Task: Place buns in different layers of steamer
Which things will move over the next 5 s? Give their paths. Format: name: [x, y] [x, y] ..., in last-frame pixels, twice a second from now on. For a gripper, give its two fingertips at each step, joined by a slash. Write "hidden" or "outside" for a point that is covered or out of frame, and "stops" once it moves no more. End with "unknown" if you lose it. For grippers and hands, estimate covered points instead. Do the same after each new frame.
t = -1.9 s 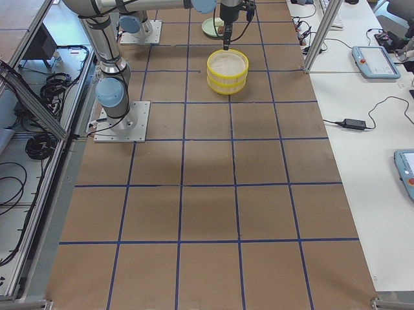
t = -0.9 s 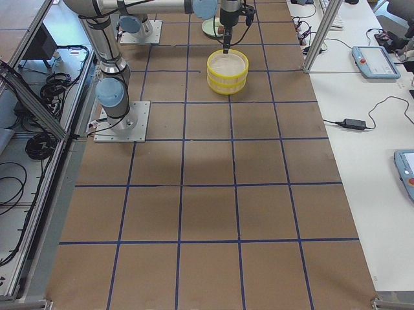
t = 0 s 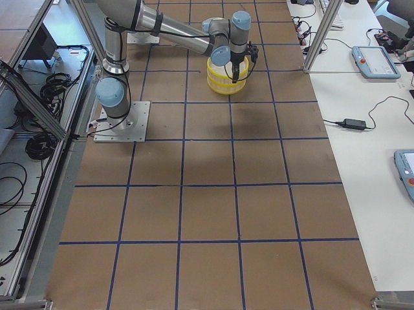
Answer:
yellow steamer layer: [228, 67] [230, 67] [231, 65] [228, 60] [229, 70] [229, 80] [230, 89] [230, 89] [230, 89] [231, 90] [230, 94]
white bun: hidden hidden hidden hidden hidden hidden [218, 23] [218, 23] [218, 21] [221, 22] [228, 29]
robot's left gripper: outside outside outside outside outside/[219, 1] [216, 5]/[218, 12] [217, 14]/[219, 19] [216, 17]/[218, 22] [216, 19]/[217, 22] [219, 14]/[220, 15] [228, 18]/[228, 19]
robot's right gripper: [233, 70]/[234, 82] [233, 78]/[233, 82] [232, 78]/[232, 79] [230, 74]/[231, 75] [235, 89]/[235, 90] [235, 100]/[235, 101] [234, 101]/[234, 103] [233, 102]/[234, 103] [233, 102]/[234, 103] [235, 101]/[235, 103] [235, 106]/[235, 107]

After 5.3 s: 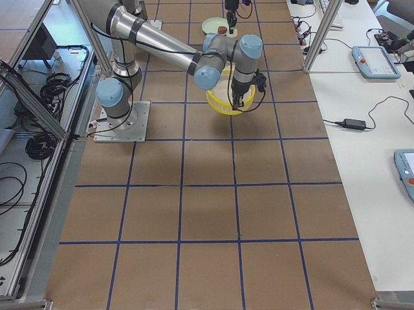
yellow steamer layer: [230, 96] [230, 96] [231, 96] [231, 96] [233, 89] [235, 76] [237, 64] stops
robot's left gripper: [231, 31]/[231, 32] [232, 56]/[232, 56] [234, 63]/[236, 65] [234, 62]/[238, 65] [236, 53]/[240, 56] [226, 18]/[229, 25] outside/[218, 7] outside/[217, 4] stops
robot's right gripper: [235, 108]/[235, 109] [234, 108]/[235, 110] [235, 108]/[235, 110] [235, 108]/[235, 109] [236, 106]/[237, 108] [239, 93]/[240, 94] [238, 76]/[238, 77] stops

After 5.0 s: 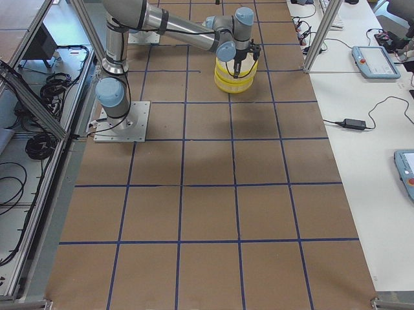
robot's left gripper: outside/[217, 4] outside/[217, 4] outside/[217, 4] outside/[218, 4] outside/[218, 4] outside/[218, 4] outside/[217, 4] outside/[217, 4] outside/[218, 4] [218, 1]/[219, 8] [221, 16]/[222, 23]
robot's right gripper: [235, 76]/[235, 78] [236, 77]/[236, 78] [235, 77]/[235, 78] [235, 77]/[235, 78] [235, 78]/[235, 79] [235, 78]/[235, 79] [235, 78]/[235, 79] [235, 76]/[235, 80] [236, 62]/[235, 74] [226, 45]/[224, 57] [224, 38]/[224, 51]

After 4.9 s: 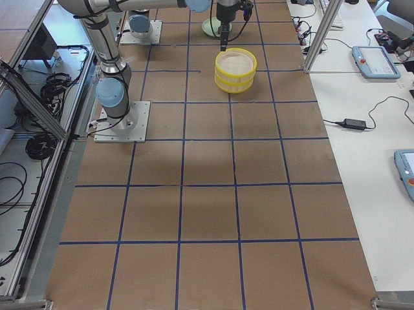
brown bun: [222, 30] [222, 30] [222, 30] [228, 25] [234, 20] [235, 37] [237, 52] [237, 58] [236, 62] stops
robot's left gripper: [221, 13]/[222, 20] [219, 23]/[220, 29] [219, 26]/[220, 30] [223, 22]/[223, 23] [231, 19]/[232, 20] [232, 37]/[233, 37] [235, 54]/[235, 54] [235, 54]/[238, 56] [232, 51]/[236, 54] [230, 28]/[235, 32] outside

